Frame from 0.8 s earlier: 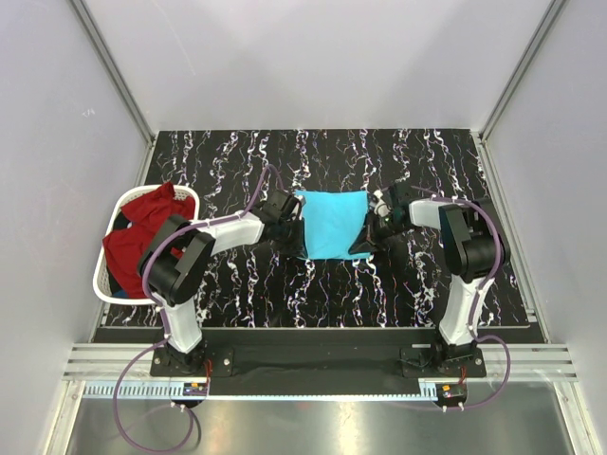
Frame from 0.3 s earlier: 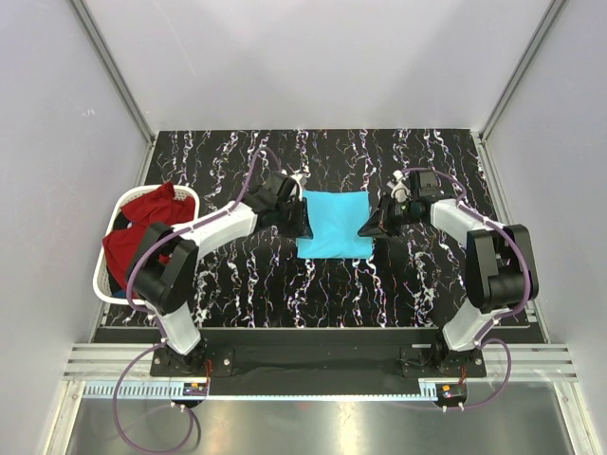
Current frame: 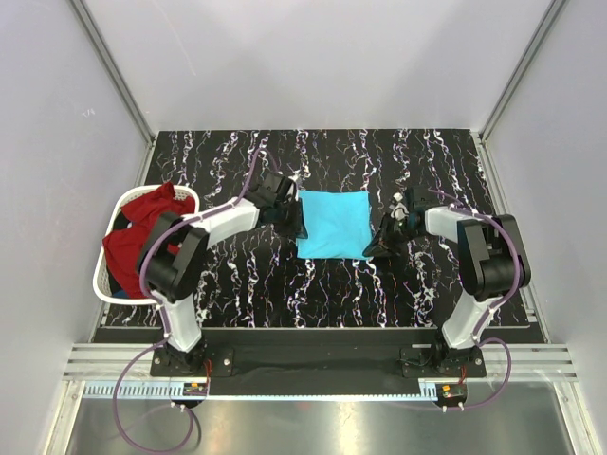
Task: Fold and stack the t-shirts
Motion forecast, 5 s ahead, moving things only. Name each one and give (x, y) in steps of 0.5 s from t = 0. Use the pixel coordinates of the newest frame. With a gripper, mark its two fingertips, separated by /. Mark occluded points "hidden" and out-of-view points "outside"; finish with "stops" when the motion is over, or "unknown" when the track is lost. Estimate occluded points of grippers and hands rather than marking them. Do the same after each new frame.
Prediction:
folded turquoise t-shirt: (334, 225) (334, 225) (334, 225) (334, 225) (334, 225) (335, 223) (367, 204) (405, 181) (425, 169) (440, 159) (445, 157)
robot's left gripper: (303, 236)/(307, 235) (293, 239)/(297, 239) (297, 235)/(302, 235) (298, 248)/(302, 248) (298, 248)/(302, 248) (291, 221)/(297, 220) (285, 223)/(291, 224) stops
robot's right gripper: (364, 254)/(365, 255) (370, 247)/(372, 248) (369, 239)/(378, 244) (363, 212)/(371, 215) (368, 218)/(373, 220) (365, 215)/(366, 215) (389, 194)/(389, 194) (435, 173)/(435, 173) (456, 163)/(456, 163) (469, 145)/(470, 145) (466, 139)/(482, 140)

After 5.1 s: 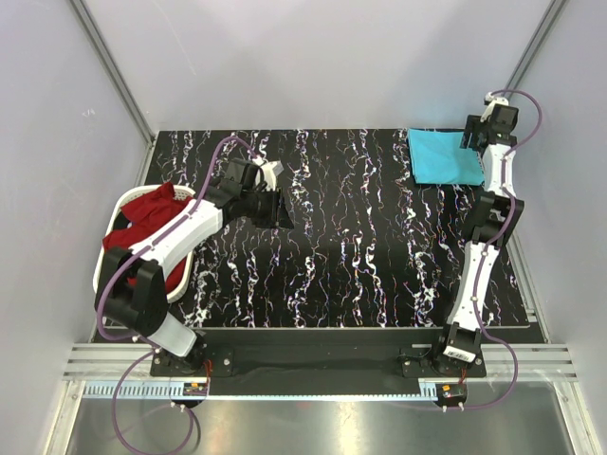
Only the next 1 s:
robot's left gripper: (287, 227)/(293, 227) (275, 200)/(282, 201) (249, 206)/(275, 213)
robot's right gripper: (465, 140)/(486, 142) (445, 130)/(475, 141) (388, 216)/(411, 227)

